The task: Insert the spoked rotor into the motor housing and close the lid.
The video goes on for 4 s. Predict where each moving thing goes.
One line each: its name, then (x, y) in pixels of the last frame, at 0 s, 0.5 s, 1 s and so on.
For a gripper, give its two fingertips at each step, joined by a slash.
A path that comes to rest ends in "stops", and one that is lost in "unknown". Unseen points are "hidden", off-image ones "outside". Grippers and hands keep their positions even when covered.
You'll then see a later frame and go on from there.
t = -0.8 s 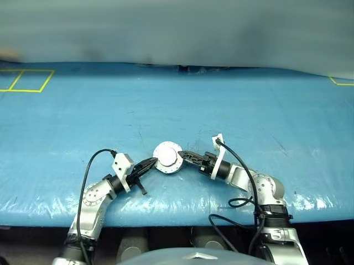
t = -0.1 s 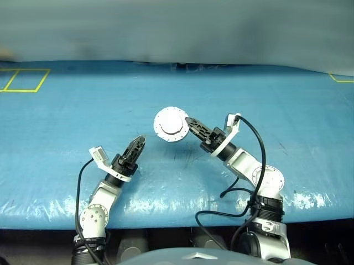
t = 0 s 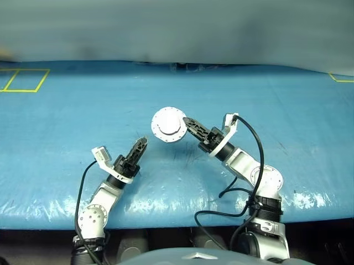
round silver motor assembly: (169, 125) (163, 132) (156, 139) (143, 137) (116, 123) (111, 115) (115, 114) (112, 116) (112, 116)
left gripper: (144, 137)/(147, 140) (150, 137)/(151, 141) (156, 138)/(155, 142) (147, 131)/(147, 136) (119, 116)/(120, 121) (113, 105)/(115, 112) (101, 110)/(104, 118) (95, 122)/(106, 131) (141, 127)/(158, 141)
right gripper: (183, 118)/(184, 124) (176, 123)/(177, 129) (169, 129)/(171, 134) (169, 129)/(171, 134) (173, 124)/(176, 130) (176, 124)/(178, 129) (182, 125)/(178, 127) (199, 122)/(186, 125) (213, 120)/(199, 128)

